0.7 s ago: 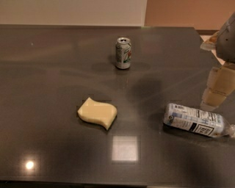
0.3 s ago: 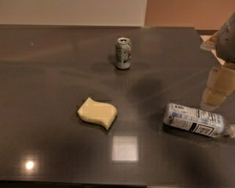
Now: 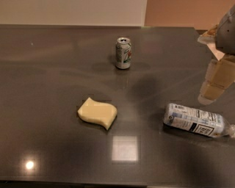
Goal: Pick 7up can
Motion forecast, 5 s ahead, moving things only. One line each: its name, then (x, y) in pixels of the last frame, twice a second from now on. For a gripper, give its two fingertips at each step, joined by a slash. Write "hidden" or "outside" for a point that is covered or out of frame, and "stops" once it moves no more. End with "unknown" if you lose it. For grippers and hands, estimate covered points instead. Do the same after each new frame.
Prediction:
silver and green 7up can: (123, 53) (123, 53) (123, 53) (123, 53) (123, 53) (123, 53) (123, 53) (123, 53) (127, 51) (130, 48) (130, 48)
robot gripper: (204, 101)/(200, 40) (181, 83)/(180, 28) (162, 70)/(167, 23) (146, 63)/(158, 23) (136, 62)/(149, 27) (127, 59)/(140, 30) (122, 57)/(135, 32) (120, 57)/(131, 37) (130, 55)/(135, 44) (142, 51)/(142, 48) (143, 50)/(144, 48)

